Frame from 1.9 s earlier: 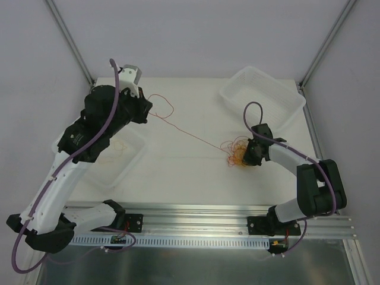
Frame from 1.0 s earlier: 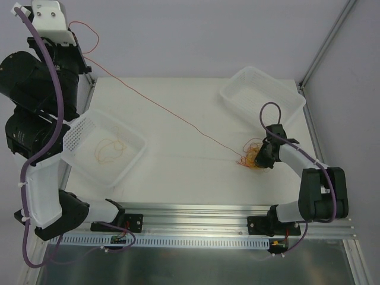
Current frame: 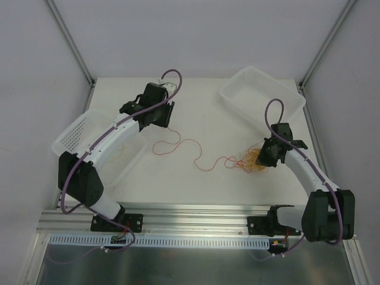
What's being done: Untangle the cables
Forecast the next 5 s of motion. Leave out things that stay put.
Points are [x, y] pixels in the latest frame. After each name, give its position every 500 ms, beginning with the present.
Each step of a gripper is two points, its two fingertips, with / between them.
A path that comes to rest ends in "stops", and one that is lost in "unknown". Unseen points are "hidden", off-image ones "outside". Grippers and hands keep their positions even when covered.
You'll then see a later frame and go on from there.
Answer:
red cable: [199, 154] [212, 159] [214, 160] [214, 160] [214, 160] [217, 161] [200, 157] [186, 153] [185, 155] stops
red cable: [253, 160] [249, 161] [247, 162] [247, 161] [248, 161] [252, 159] [256, 163] [259, 166] stops
red cable: [254, 159] [251, 160] [249, 160] [249, 160] [250, 160] [253, 158] [257, 162] [261, 165] stops
yellow cable bundle: [255, 159] [252, 160] [250, 161] [250, 161] [251, 160] [254, 157] [258, 161] [262, 164] stops
robot's left gripper: [163, 120]/[169, 122] [181, 130]/[197, 143] [213, 150]/[220, 163] [219, 151]/[225, 161] [226, 153]/[229, 162] [228, 159]/[228, 160] [201, 151]/[201, 152] [191, 136]/[191, 136] [187, 140]/[187, 141] [181, 158]/[189, 158] [161, 145]/[181, 142]
robot's right gripper: [257, 163]/[257, 163] [253, 164]/[253, 164] [251, 163]/[251, 163] [251, 164]/[251, 164] [254, 161]/[254, 161] [255, 157]/[255, 157] [267, 161]/[267, 161] [263, 165]/[267, 167] [244, 149]/[261, 152] [209, 157]/[226, 156] [192, 159]/[209, 158]

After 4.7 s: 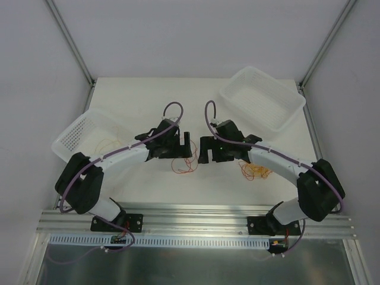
red cable: [185, 158] [185, 158] [186, 158] [190, 157] [218, 134] [247, 110] [266, 98] [264, 105] stops
red cable: [257, 166] [257, 166] [257, 166] [257, 166] [257, 166] [257, 166] [257, 166] [257, 166] [257, 166] [258, 166] [235, 162]
red cable: [259, 165] [259, 165] [259, 165] [259, 165] [259, 165] [259, 165] [259, 165] [259, 165] [259, 165] [259, 165] [236, 161]
yellow cable bundle: [259, 165] [259, 165] [259, 165] [259, 165] [259, 165] [259, 165] [259, 165] [259, 165] [259, 165] [259, 165] [236, 160]
robot's left gripper: [173, 155]/[191, 155] [150, 143]/[171, 141] [139, 151]/[160, 149] [138, 153]/[159, 152] [139, 155]/[160, 154] [142, 156]/[163, 155] [145, 155]/[166, 155] [155, 153]/[175, 155] [169, 159]/[188, 164] [171, 160]/[190, 166] [173, 160]/[192, 165]
robot's right gripper: [199, 161]/[216, 159] [186, 156]/[203, 155] [189, 155]/[199, 154] [203, 154]/[203, 154] [234, 101]/[234, 101] [281, 65]/[281, 65] [271, 77]/[286, 78] [265, 102]/[282, 107] [260, 153]/[269, 156] [263, 155]/[265, 156] [241, 145]/[241, 145]

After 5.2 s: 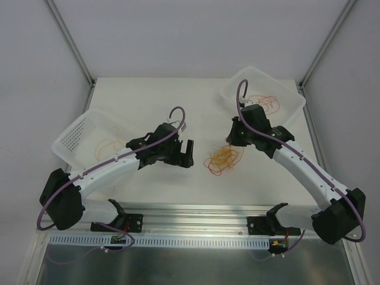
red cable: [223, 159] [213, 159] [210, 159] [211, 148] [218, 141] [228, 142] [225, 158] [226, 160] [227, 161] [240, 154] [257, 141]
red cable: [224, 159] [213, 159] [211, 159] [196, 151] [185, 148] [181, 146] [186, 153] [189, 155] [190, 155] [188, 155] [184, 153]
yellow cable bundle: [224, 157] [213, 157] [210, 157] [194, 151] [183, 148] [178, 148] [184, 155] [188, 157] [189, 157] [187, 156] [183, 155]
robot's left gripper: [174, 158]/[193, 163] [183, 155]/[201, 158] [196, 158]/[207, 159] [187, 154]/[188, 154] [171, 151]/[172, 151] [166, 151]/[166, 150] [171, 155]/[172, 155] [177, 153]/[178, 153] [179, 155]/[179, 155] [169, 149]/[170, 149] [166, 151]/[167, 151]
robot's right gripper: [228, 139]/[228, 139] [215, 141]/[215, 141] [213, 143]/[213, 143] [253, 124]/[253, 124] [298, 114]/[298, 114] [315, 118]/[315, 118] [250, 154]/[265, 155] [207, 167]/[217, 160] [199, 170]/[205, 165] [214, 165]/[214, 165] [267, 125]/[267, 125]

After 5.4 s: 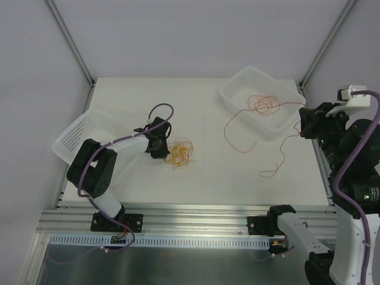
red cable: [270, 131] [276, 146] [248, 160] [241, 165] [241, 167] [242, 154] [243, 121] [252, 119] [256, 119] stops
yellow cable bundle: [179, 154] [179, 154] [182, 159] [183, 160] stops
robot's left gripper: [164, 157]/[165, 157] [164, 158]/[165, 158] [169, 160]/[171, 159] [171, 161]/[173, 161] [169, 164]/[172, 164] [168, 167]/[171, 167] [168, 167]/[171, 167] [168, 167]/[171, 167] [168, 167]/[171, 167] stops
robot's right gripper: [303, 108]/[303, 108] [276, 107]/[276, 107] [256, 151]/[256, 151] [250, 174]/[260, 178] [251, 176]/[252, 177] [258, 143]/[258, 143] [285, 74]/[285, 74] [278, 69]/[283, 69] [247, 94]/[262, 95] [220, 144]/[227, 142] [221, 149]/[225, 148]

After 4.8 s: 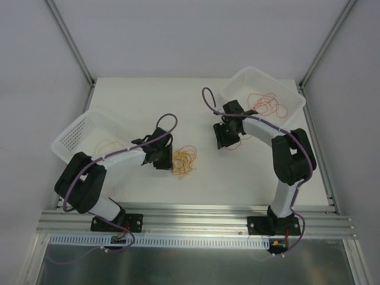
red cable: [258, 119] [257, 123] [264, 105] [268, 107] stops
red cable: [184, 159] [184, 159] [184, 159] [184, 159] [184, 159] [185, 161] [185, 163] [204, 144] [249, 114] [278, 108] [277, 95]
yellow cable bundle: [183, 162] [183, 163] [183, 163] [183, 163] [184, 164] [184, 166] [183, 169] [179, 168] [176, 167] stops
robot's left gripper: [169, 168]/[173, 168] [169, 170]/[173, 170] [169, 170]/[173, 170] [170, 171]/[173, 171] [171, 170]/[174, 170] [172, 171]/[174, 171] [171, 173]/[172, 173] [166, 173]/[167, 173] [160, 170]/[161, 170] [161, 171]/[162, 171] [163, 163]/[175, 162]
robot's right gripper: [219, 148]/[226, 146] [222, 149]/[222, 149] [243, 92]/[243, 92] [260, 88]/[270, 86] [221, 117]/[234, 116] [200, 146]/[207, 146] [191, 152]/[195, 152] [220, 133]/[220, 133] [284, 92]/[284, 92] [303, 80]/[303, 80] [300, 69]/[300, 69]

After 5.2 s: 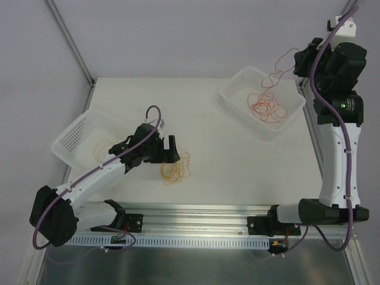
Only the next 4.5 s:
red cable: [273, 83] [268, 97] [264, 108] stops
yellow cable bundle: [175, 167] [175, 167] [175, 167] [175, 167] [175, 168] [174, 168] [176, 170] [190, 168] [197, 167] [199, 167]
robot's left gripper: [160, 158]/[179, 158] [159, 153]/[179, 154] [160, 156]/[179, 157] [168, 157]/[186, 159] [167, 155]/[183, 156] [160, 149]/[174, 150] [159, 150]/[174, 152] [167, 155]/[181, 158] [177, 156]/[187, 158] [190, 156]/[191, 156]
robot's right gripper: [298, 54]/[298, 54] [292, 60]/[292, 60] [272, 86]/[287, 90] [225, 128]/[238, 130] [204, 152]/[215, 152] [185, 163]/[195, 161] [184, 170]/[184, 170] [206, 164]/[206, 164] [210, 168]/[210, 168] [210, 167]/[210, 167]

